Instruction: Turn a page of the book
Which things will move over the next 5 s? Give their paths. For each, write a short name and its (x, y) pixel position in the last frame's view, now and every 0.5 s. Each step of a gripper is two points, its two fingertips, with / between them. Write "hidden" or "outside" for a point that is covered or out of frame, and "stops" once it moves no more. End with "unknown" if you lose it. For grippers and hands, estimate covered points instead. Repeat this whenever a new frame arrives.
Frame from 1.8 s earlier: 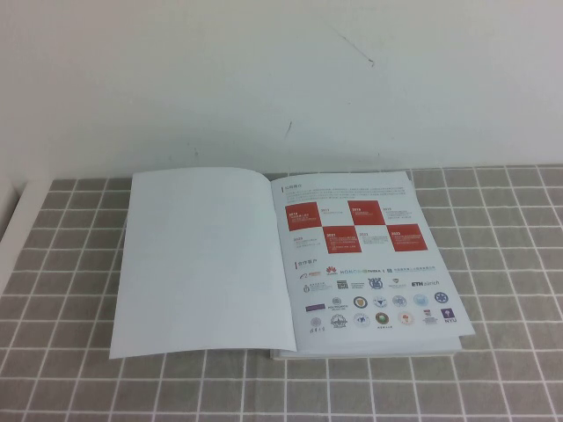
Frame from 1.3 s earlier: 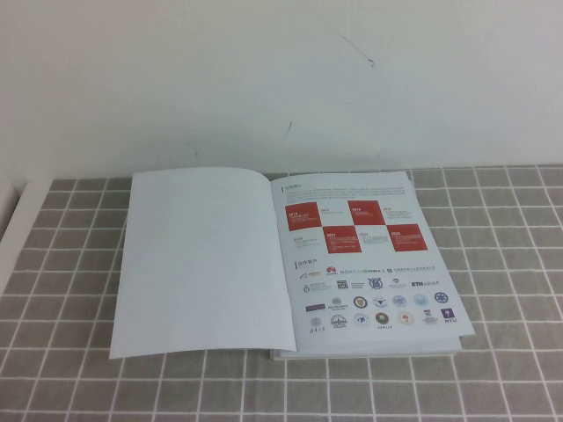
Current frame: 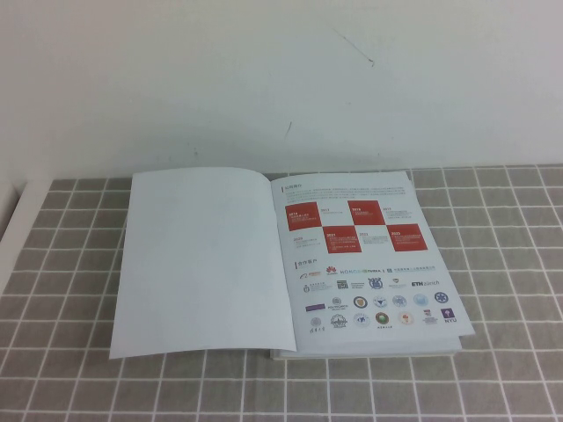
robot's left gripper: outside outside outside outside (97, 194)/(97, 194) (157, 211)/(157, 211) (183, 264)/(183, 264) (185, 281)/(185, 281) (188, 279)/(188, 279) stops
robot's right gripper: outside outside outside outside outside (545, 193)/(556, 189) (451, 243)/(467, 241) (437, 251)/(453, 251) (434, 246)/(449, 246) (420, 257)/(435, 256) (425, 251)/(441, 250)

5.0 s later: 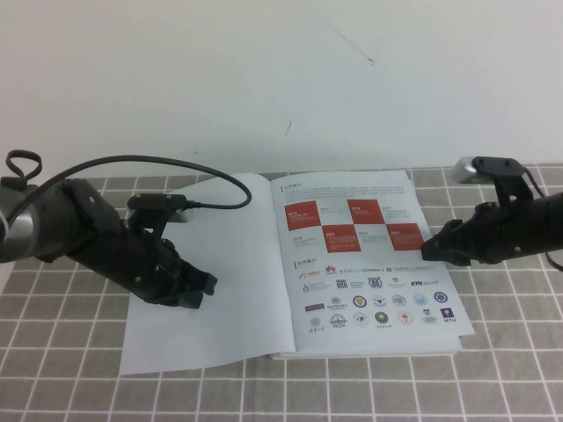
printed book page: (362, 258) (360, 258) (354, 260) (348, 257) (347, 257) (336, 250) (318, 239) (296, 227) (274, 215) (311, 218) (289, 215)
robot's left gripper: (190, 278)/(190, 278) (190, 278)/(190, 278) (190, 278)/(190, 278) (191, 278)/(191, 278) (192, 278)/(192, 278) (192, 278)/(192, 278) (193, 277)/(193, 277) (193, 277)/(193, 277) (200, 275)/(200, 275) (204, 185)/(204, 185) (235, 87)/(235, 87)
robot's right gripper: (425, 251)/(441, 250) (422, 252)/(439, 251) (409, 229)/(423, 227) (388, 221)/(399, 219) (388, 233)/(398, 232) (371, 208)/(376, 207) (317, 226)/(320, 220) (310, 245)/(320, 237) (329, 251)/(341, 242) (337, 254)/(349, 244) (326, 246)/(338, 236)

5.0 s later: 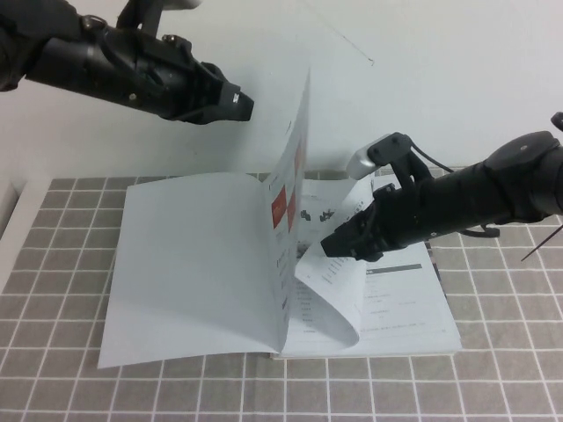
printed book page: (289, 215) (248, 224) (218, 241) (198, 256) (196, 259) (198, 267) (200, 270) (198, 273) (196, 276) (196, 275) (198, 269)
robot's left gripper: (235, 87)/(235, 87) (259, 76)/(259, 76) (235, 177)/(235, 177) (222, 215)/(222, 215) (216, 216)/(216, 216) (170, 260)/(170, 260) (175, 279)/(175, 279) (175, 276)/(175, 276) (189, 242)/(189, 242) (194, 273)/(194, 273) (189, 225)/(189, 225)
robot's right gripper: (326, 246)/(338, 236) (290, 268)/(301, 254) (286, 286)/(297, 273) (297, 254)/(307, 241) (339, 178)/(347, 165) (384, 277)/(384, 277) (325, 267)/(325, 267) (264, 281)/(264, 281) (266, 287)/(266, 287) (267, 291)/(267, 291) (283, 217)/(283, 216)

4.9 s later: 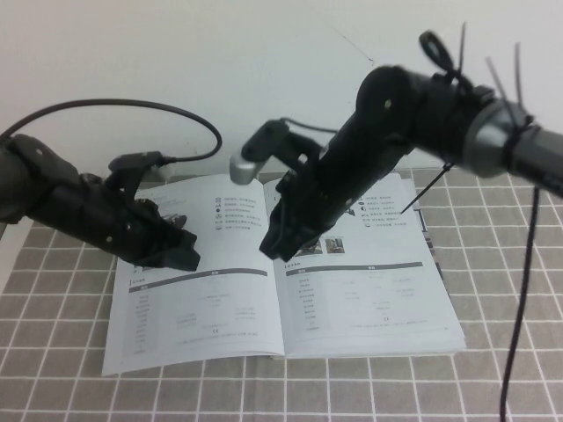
robot's left gripper: (192, 245)/(192, 245) (128, 123)/(128, 123) outside outside (18, 372)/(18, 372) outside outside stops
robot's right gripper: (272, 248)/(272, 248) (456, 47)/(456, 47) outside outside outside outside outside outside outside outside outside

